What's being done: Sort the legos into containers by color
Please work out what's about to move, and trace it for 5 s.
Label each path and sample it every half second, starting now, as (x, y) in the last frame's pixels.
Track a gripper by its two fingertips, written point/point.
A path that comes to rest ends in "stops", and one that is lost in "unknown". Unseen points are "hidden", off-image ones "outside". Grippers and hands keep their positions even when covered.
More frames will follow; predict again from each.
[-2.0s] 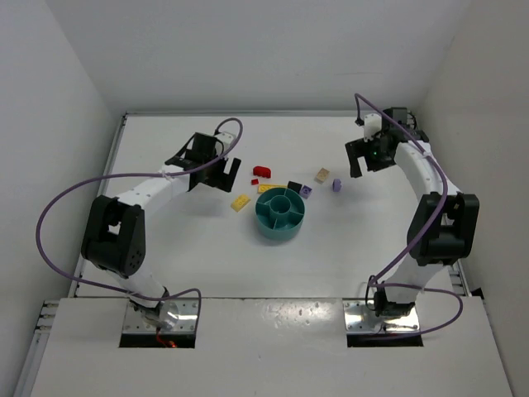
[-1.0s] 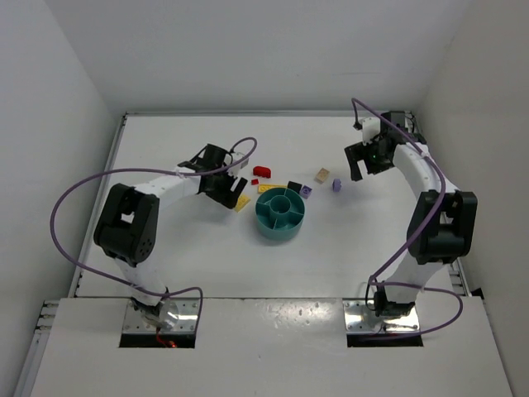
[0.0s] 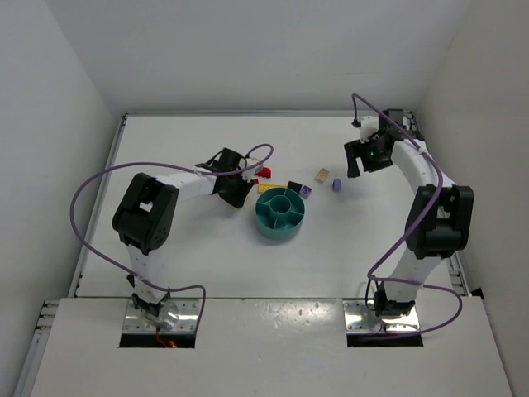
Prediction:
short yellow lego brick: (241, 203) (241, 184) (260, 171) (268, 162) (270, 160) (286, 181) (288, 201) (285, 201) (282, 208) stops
robot's left gripper: (236, 200)/(242, 205) (234, 180)/(240, 186) (255, 172)/(260, 179) (263, 163)/(268, 170) (263, 158)/(269, 166) (237, 152)/(256, 172) (228, 152)/(249, 168) (226, 152)/(248, 168) (229, 157)/(250, 173) (247, 179)/(256, 189) (258, 175)/(263, 185)
robot's right gripper: (349, 175)/(369, 169) (315, 148)/(327, 148) (278, 145)/(285, 148) (264, 154)/(270, 157) (266, 156)/(266, 157) (283, 176)/(284, 175) (286, 198)/(288, 196) (282, 198)/(283, 196) (280, 202)/(287, 193) (281, 194)/(289, 184) (284, 182)/(293, 172)

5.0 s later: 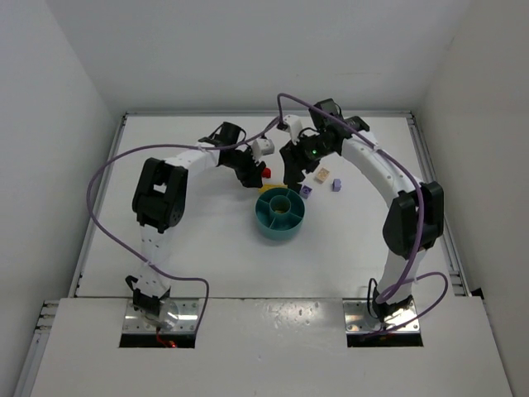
long yellow lego plate: (271, 189) (272, 189) (274, 188) (275, 184) (274, 184) (264, 168) (263, 152) (270, 152) (279, 155) (286, 158) (285, 182)
robot's left gripper: (259, 176)/(263, 186) (262, 181)/(264, 192) (266, 184)/(267, 195) (267, 184)/(269, 191) (265, 183)/(267, 190) (254, 168)/(257, 174) (252, 152)/(256, 159) (261, 156)/(265, 163) (267, 156)/(270, 164) (253, 148)/(267, 167) (221, 143)/(240, 151)
robot's right gripper: (285, 182)/(294, 171) (289, 163)/(302, 154) (293, 158)/(307, 150) (296, 156)/(310, 149) (299, 154)/(313, 148) (293, 153)/(306, 150) (280, 150)/(290, 153) (275, 147)/(281, 153) (278, 157)/(279, 158) (287, 158)/(289, 158) (293, 182)/(294, 180)

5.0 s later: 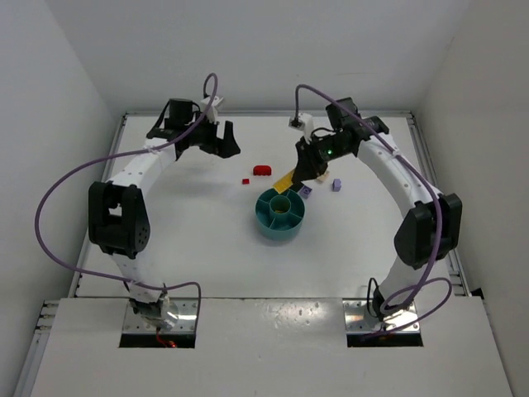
long yellow lego plate: (285, 181) (287, 199) (283, 208) stops
square purple lego brick: (306, 191) (306, 191) (306, 191) (306, 191) (306, 191) (306, 191) (306, 191) hidden (303, 193) (302, 179) (284, 180)
robot's left gripper: (221, 142)/(240, 150) (220, 148)/(239, 156) (219, 152)/(238, 160) (218, 153)/(237, 162) (214, 149)/(234, 159) stops
robot's right gripper: (293, 179)/(295, 178) (292, 198)/(294, 196) (285, 204)/(290, 191) (301, 179)/(309, 171) (306, 184)/(318, 176) (303, 186)/(315, 175) (304, 193)/(314, 182) (305, 201)/(314, 191) (307, 195)/(311, 190) (307, 180)/(310, 174) (288, 187)/(290, 180)

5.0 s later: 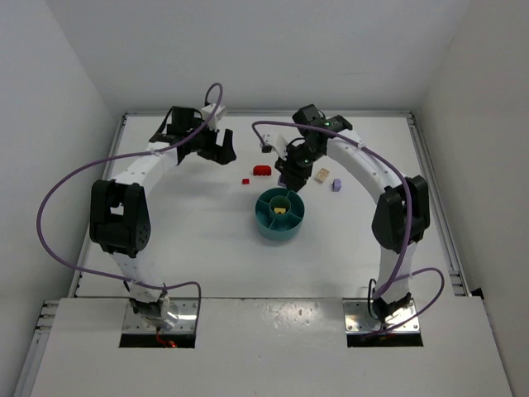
square purple lego brick: (283, 180) (276, 190) hidden (271, 200) (271, 200) (271, 200) (271, 200) (271, 200) (270, 200) stops
rounded lavender lego piece: (336, 185) (336, 185) (336, 185) (336, 185) (336, 185) (328, 182) (299, 174) (274, 185) (271, 193) hidden hidden
robot's left gripper: (216, 148)/(236, 157) (215, 148)/(235, 157) (215, 148)/(235, 157) (215, 147)/(235, 156) (215, 147)/(235, 156) (214, 146)/(234, 156) (215, 147)/(236, 156) (216, 149)/(236, 159) (216, 149)/(236, 159) (247, 149)/(259, 162) (255, 163)/(264, 178)
robot's right gripper: (288, 187)/(290, 180) (283, 195)/(283, 188) (282, 197)/(283, 185) (312, 178)/(320, 172) (333, 187)/(344, 185) (334, 186)/(339, 185) (289, 168)/(292, 165) (278, 187)/(279, 183) (275, 193)/(277, 183) (290, 164)/(298, 158) (304, 155)/(314, 152)

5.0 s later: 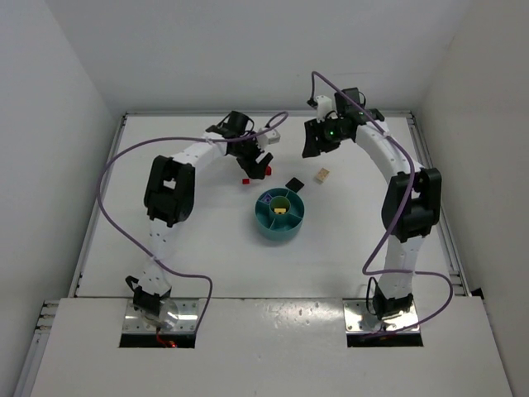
large red lego brick: (262, 170) (262, 170) (267, 172) (270, 172) (281, 162) (291, 186) (295, 197) (296, 202) (295, 207) stops
robot's left gripper: (255, 163)/(264, 178) (259, 165)/(265, 175) (265, 170)/(268, 174) (269, 168)/(271, 173) (281, 159)/(279, 166) (292, 182)/(288, 188) (295, 193)/(289, 199) (297, 197)/(292, 203) (300, 193)/(292, 203) (293, 164)/(288, 177) (240, 160)/(244, 170)
robot's right gripper: (304, 155)/(314, 152) (308, 160)/(318, 157) (313, 163)/(323, 160) stops

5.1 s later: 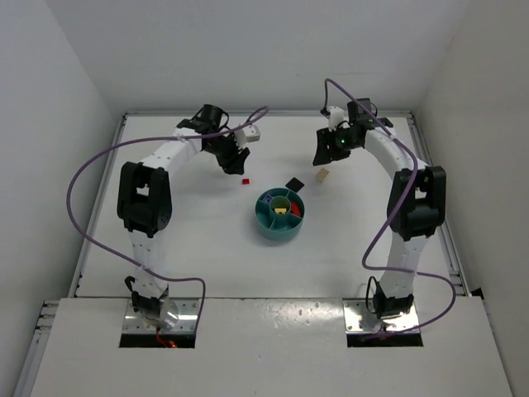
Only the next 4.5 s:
tiny red lego piece: (246, 181) (246, 181) hidden hidden hidden (296, 173) (293, 189) (297, 194) (300, 194) hidden
robot's left gripper: (240, 163)/(244, 173) (244, 170)/(248, 181) (247, 177)/(250, 187) (246, 180)/(247, 183) (269, 151)/(270, 154) (298, 173)/(298, 176) (294, 190)/(293, 193) (299, 195)/(298, 197) (301, 193)/(301, 196) (301, 189)/(299, 201)

